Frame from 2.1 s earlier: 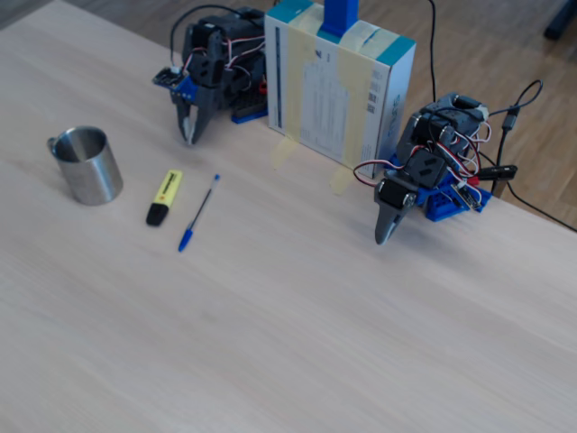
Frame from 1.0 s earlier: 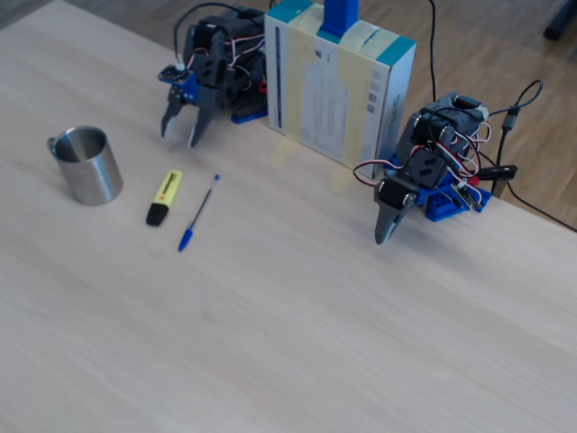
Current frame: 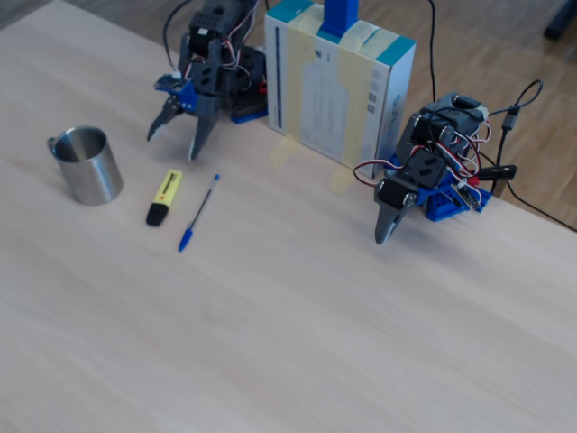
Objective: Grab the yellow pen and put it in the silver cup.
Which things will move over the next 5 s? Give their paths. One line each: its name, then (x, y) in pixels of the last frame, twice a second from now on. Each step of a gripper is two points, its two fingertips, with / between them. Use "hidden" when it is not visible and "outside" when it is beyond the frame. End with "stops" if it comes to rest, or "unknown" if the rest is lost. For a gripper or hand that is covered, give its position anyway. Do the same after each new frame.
yellow highlighter pen: (164, 198) (164, 198) (164, 198) (164, 198) (164, 198) (164, 198) (164, 198) (165, 198) (167, 197) (161, 185) (150, 165)
gripper: (186, 162)/(157, 159) (174, 176)/(143, 170) (181, 189)/(151, 188) (184, 197)/(155, 200) (182, 200)/(152, 204) (178, 203)/(147, 207) (175, 208)/(144, 212) (175, 209)/(161, 211) (174, 207)/(165, 208) (170, 194)/(161, 193) (155, 175)/(147, 170)

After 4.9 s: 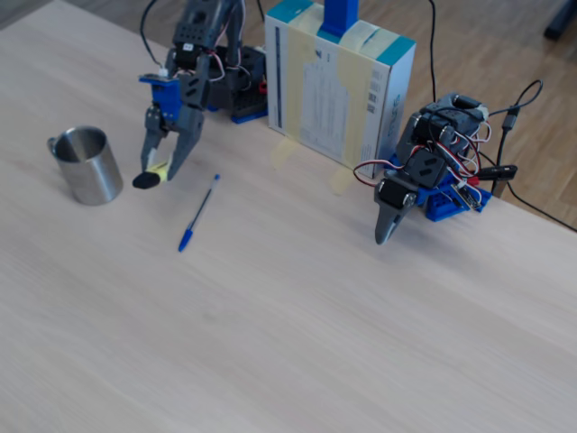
yellow highlighter pen: (154, 175) (132, 124) (86, 78) (55, 75) (43, 101) (42, 132) (47, 151) (49, 152) (50, 148) (54, 148) (71, 154)
gripper: (161, 181)/(152, 178) (136, 129)/(129, 118) (85, 82)/(80, 69) (50, 66)/(47, 53) (38, 104)/(33, 93) (39, 142)/(32, 132) (46, 160)/(39, 151) (47, 161)/(39, 152) (48, 155)/(40, 146) (47, 155)/(37, 143) (43, 145)/(23, 119)

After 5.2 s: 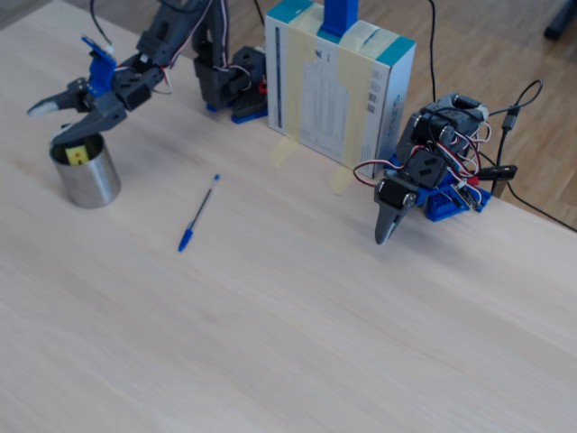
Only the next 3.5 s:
gripper: (45, 140)/(25, 112) (65, 120)/(47, 89) (86, 116)/(63, 88) (118, 123)/(94, 99) (144, 142)/(120, 124) (172, 150)/(147, 142) (191, 151)/(170, 149) (192, 149)/(190, 149)

